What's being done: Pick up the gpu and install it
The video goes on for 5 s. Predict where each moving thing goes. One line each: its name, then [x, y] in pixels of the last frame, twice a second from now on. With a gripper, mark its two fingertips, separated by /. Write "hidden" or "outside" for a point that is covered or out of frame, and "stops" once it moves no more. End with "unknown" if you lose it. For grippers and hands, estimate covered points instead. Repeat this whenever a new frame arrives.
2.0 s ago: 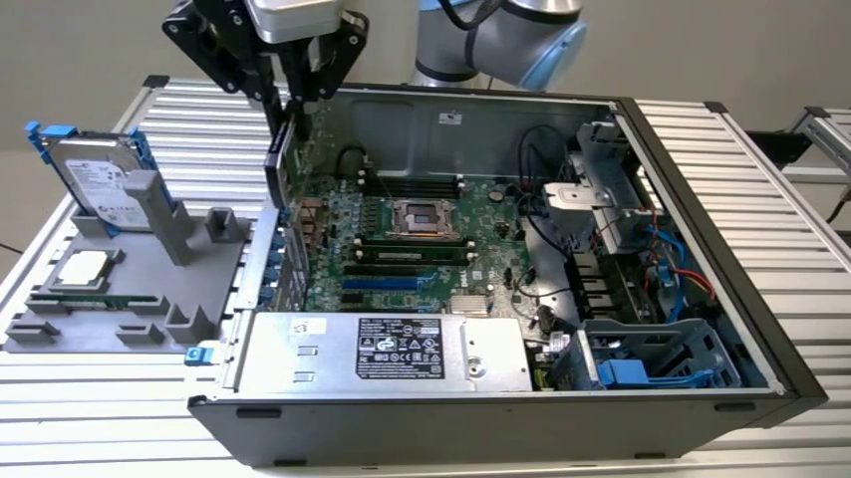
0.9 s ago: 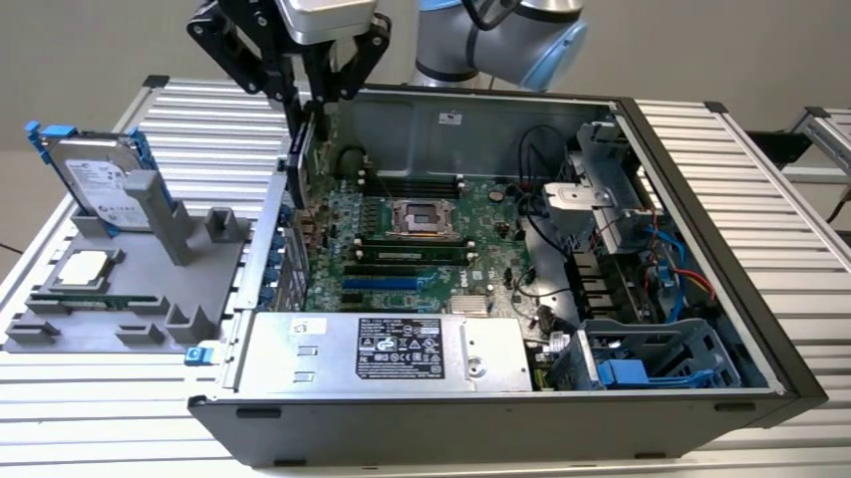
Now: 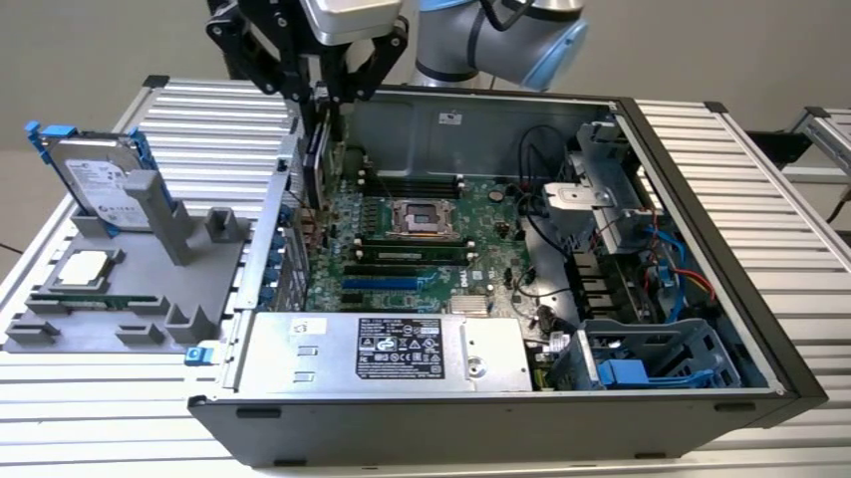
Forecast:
graphics card: [319, 150] [322, 151] [324, 151] [324, 151] [328, 151] [334, 151] [340, 151] [349, 151] [358, 151] [367, 151] [376, 151]
gripper: [329, 136]/[329, 136] [333, 136]/[333, 136] [334, 136]/[334, 136] [334, 136]/[334, 136] [337, 136]/[337, 136] [344, 136]/[344, 136] [349, 136]/[349, 136] [357, 137]/[357, 137] [365, 137]/[365, 137] [373, 137]/[373, 137] [381, 137]/[381, 137]

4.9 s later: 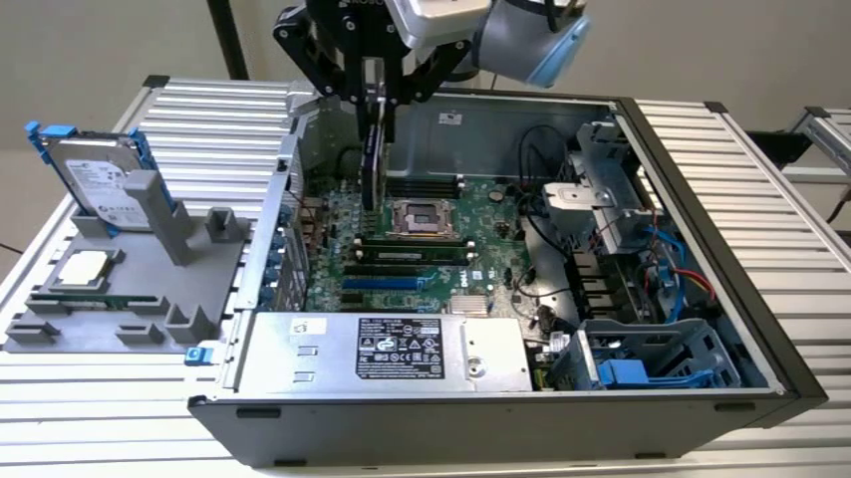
graphics card: [374, 151] [383, 151] [393, 151] [403, 151] [407, 151] [412, 151] [416, 151] stops
gripper: [379, 137]/[379, 137] [388, 137]/[388, 137] [397, 138]/[397, 138] [406, 138]/[406, 138] [414, 138]/[414, 138] [421, 138]/[421, 138] stops

